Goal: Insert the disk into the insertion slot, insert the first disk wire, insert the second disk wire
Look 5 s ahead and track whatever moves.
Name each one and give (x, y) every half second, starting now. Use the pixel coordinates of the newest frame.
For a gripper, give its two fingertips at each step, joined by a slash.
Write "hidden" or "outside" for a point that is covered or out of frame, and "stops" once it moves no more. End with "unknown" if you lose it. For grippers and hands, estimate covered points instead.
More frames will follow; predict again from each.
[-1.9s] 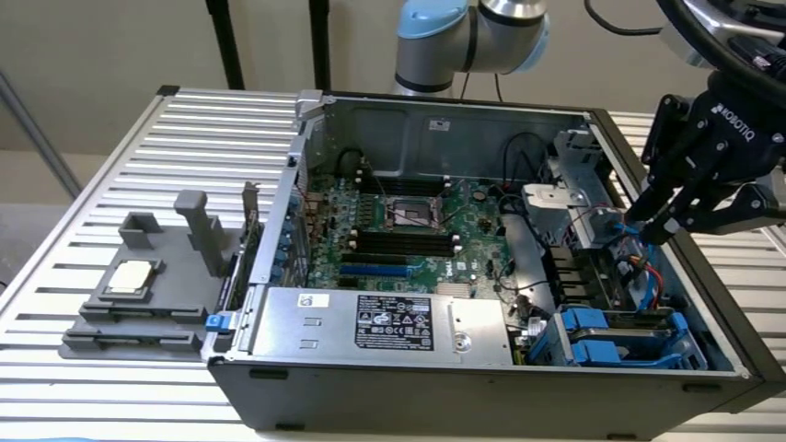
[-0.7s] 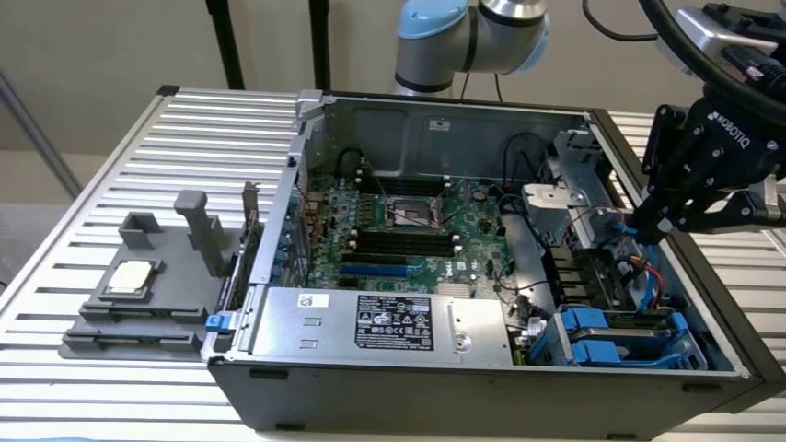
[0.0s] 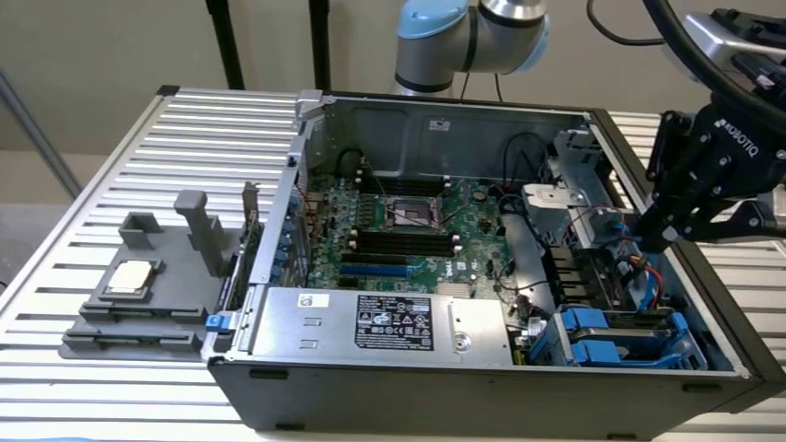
gripper: (643, 235)/(649, 246) (644, 243)/(650, 254) (642, 251)/(648, 262) (636, 254)/(645, 271) (639, 248)/(650, 268) (644, 234)/(655, 254) (646, 231)/(657, 250) (642, 226)/(653, 245) (635, 221)/(645, 238) (642, 225)/(653, 242) (650, 230)/(662, 247)

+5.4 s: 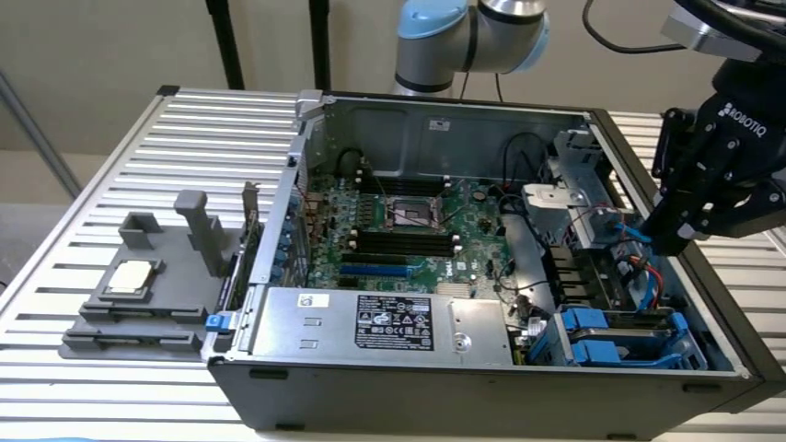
gripper: (652, 233)/(664, 250) (645, 231)/(656, 247) (642, 227)/(650, 238) (646, 232)/(646, 233) (647, 233)/(647, 234) (645, 231)/(650, 238) (646, 235)/(651, 242) (651, 245)/(656, 251) (657, 256)/(662, 263) (656, 265)/(662, 272) (653, 276)/(659, 283)

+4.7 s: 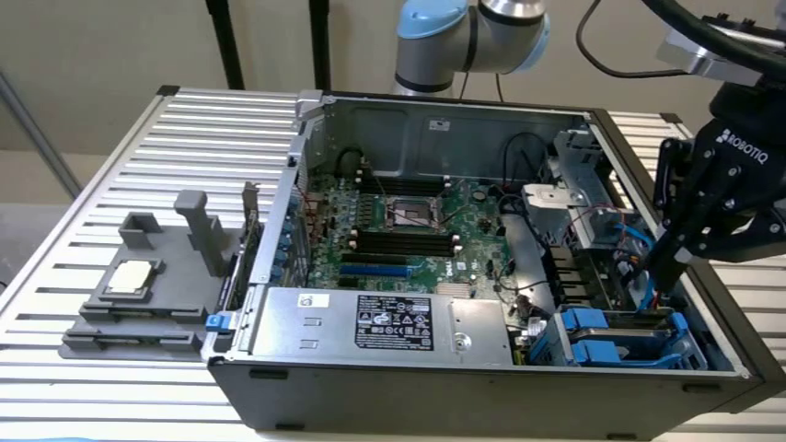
gripper: (655, 270)/(661, 277) (652, 278)/(657, 286) (648, 285)/(653, 293) (644, 288)/(650, 297) (641, 285)/(651, 300) (641, 282)/(651, 298) (647, 262)/(657, 277) (641, 246)/(651, 259) (647, 245)/(657, 259) stops

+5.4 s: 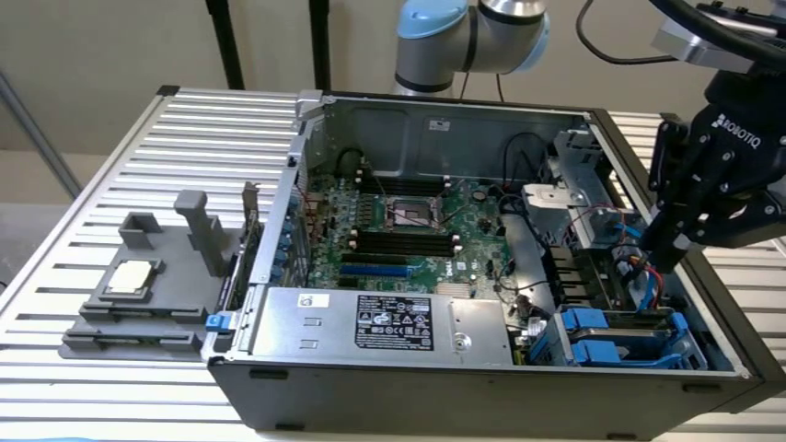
multicolored power cable: (647, 277) (647, 277) (646, 277) (645, 277) (645, 277) (642, 277) (639, 275) (636, 274) stops
gripper: (650, 247)/(661, 261) (649, 251)/(660, 264) (651, 255)/(656, 262) (635, 256)/(639, 261) (632, 269)/(636, 275) (634, 283)/(638, 289) (636, 291)/(640, 298) (637, 290)/(641, 297) (636, 294)/(639, 300) (633, 300)/(636, 307) (628, 302)/(631, 309)

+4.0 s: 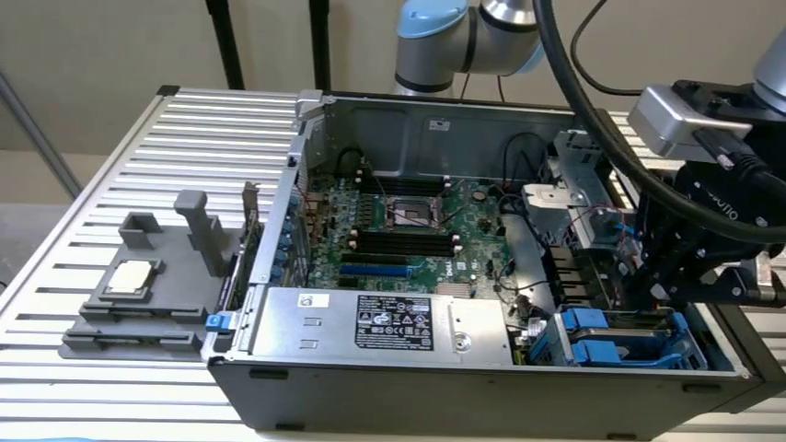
gripper: (636, 294)/(639, 300) (633, 300)/(636, 307) (628, 302)/(631, 309) (626, 302)/(628, 309) stops

